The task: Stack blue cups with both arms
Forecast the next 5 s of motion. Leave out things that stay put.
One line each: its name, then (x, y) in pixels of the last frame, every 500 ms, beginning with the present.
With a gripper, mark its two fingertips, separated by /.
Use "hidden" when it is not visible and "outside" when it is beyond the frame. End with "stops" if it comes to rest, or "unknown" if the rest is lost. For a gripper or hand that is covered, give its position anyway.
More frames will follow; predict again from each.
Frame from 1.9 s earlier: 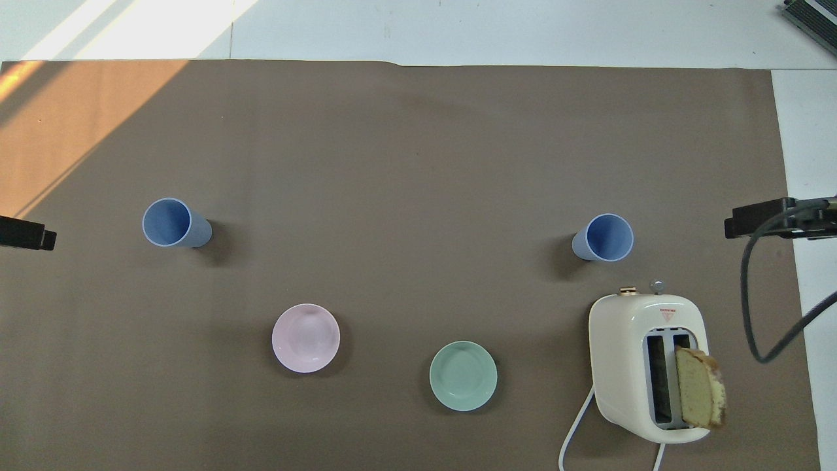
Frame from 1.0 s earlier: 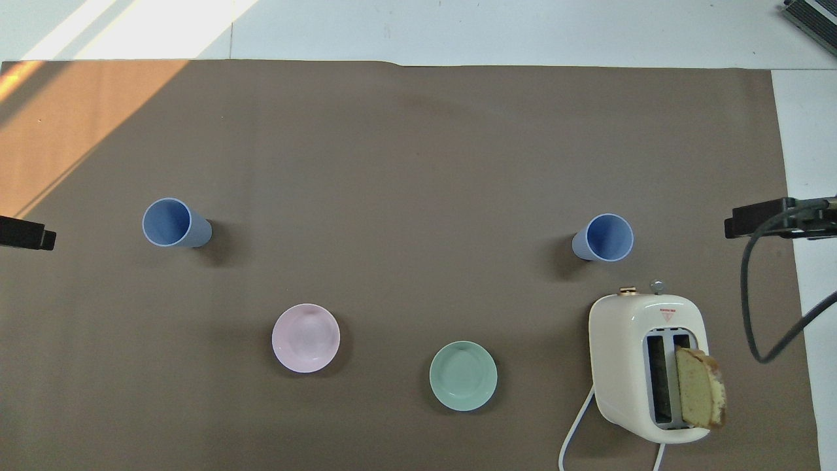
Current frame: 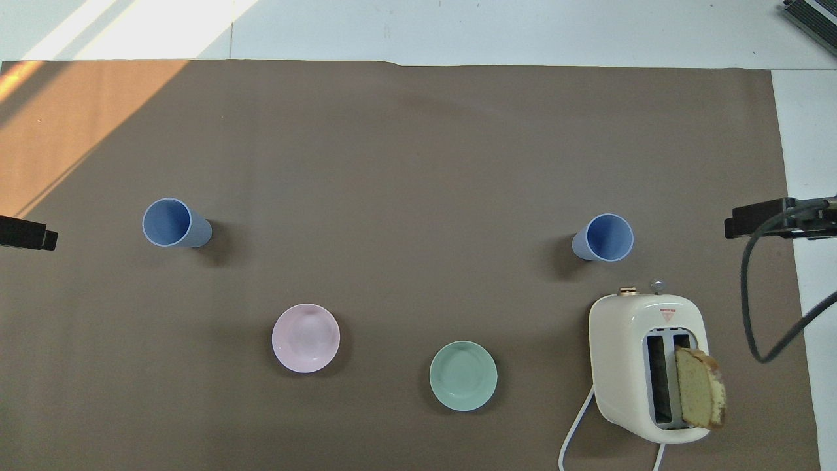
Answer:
blue cup: (177, 224) (177, 224) (177, 224) (177, 224) (177, 224) (177, 224) (177, 224) (177, 221) (179, 209) (239, 197) (351, 222)
robot's left gripper: (45, 240)/outside (46, 240)/outside (46, 240)/outside (49, 241)/outside (70, 224)/outside (115, 214)/(54, 208) (146, 205)/(91, 199) (165, 209)/(124, 205) (154, 205)/(150, 204) (212, 186)/(210, 185) (330, 212)/(327, 212)

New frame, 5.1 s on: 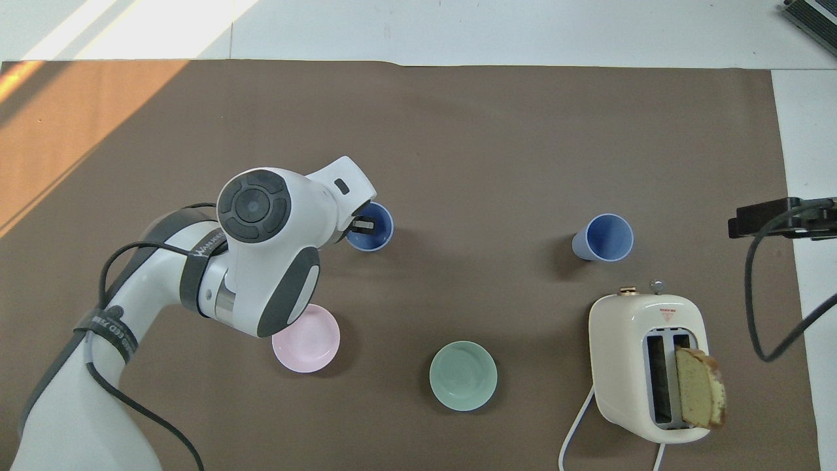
blue cup: (370, 228) (388, 243) stops
blue cup: (603, 238) (603, 238) (603, 238) (603, 238) (603, 238) (603, 238) (603, 238) (608, 217) (540, 194) (425, 211) (380, 231)
robot's left gripper: (346, 220)/(344, 220) (376, 232)/(356, 230) (327, 210)/(274, 210) (206, 195)/(146, 192) (75, 181)/(3, 179) (55, 203)/outside (54, 207)/outside (54, 208)/outside (54, 208)/outside (54, 208)/outside (39, 208)/outside
robot's right gripper: (811, 231)/(734, 229) (815, 232)/(738, 229) (783, 231)/(714, 227) (711, 235)/(655, 231) (670, 228)/(622, 224) (656, 236)/(611, 232) (634, 236)/(619, 235) (631, 221)/(629, 221) (568, 197)/(565, 196) (453, 219)/(450, 219) (410, 232)/(407, 232)

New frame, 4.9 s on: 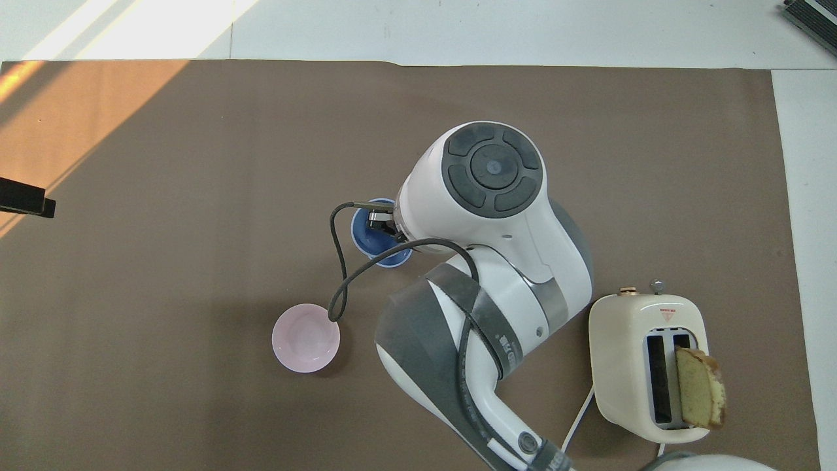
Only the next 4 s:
robot's left gripper: (43, 208)/outside (21, 207)/outside stops
robot's right gripper: (411, 233)/(407, 233) (413, 241)/(411, 241) (420, 242)/(405, 239) (465, 231)/(411, 220) (594, 184)/(534, 192) (693, 186)/(623, 194) (740, 211)/(672, 211) (747, 215)/(679, 217) (749, 215)/(679, 218)

